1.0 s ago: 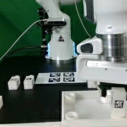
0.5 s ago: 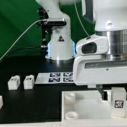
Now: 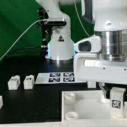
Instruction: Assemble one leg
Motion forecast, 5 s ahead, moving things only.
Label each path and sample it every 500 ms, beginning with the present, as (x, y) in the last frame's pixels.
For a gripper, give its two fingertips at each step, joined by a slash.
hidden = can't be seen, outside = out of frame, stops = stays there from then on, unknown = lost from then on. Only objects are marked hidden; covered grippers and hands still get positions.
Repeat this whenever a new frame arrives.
gripper: (111, 99)/(124, 100) (113, 97)/(118, 103) (116, 97)/(118, 103) (111, 96)/outside (105, 100)/outside (106, 102)/outside (112, 101)/(125, 103) (114, 99)/(120, 104) (117, 98)/(117, 104) (116, 97)/(116, 107) outside

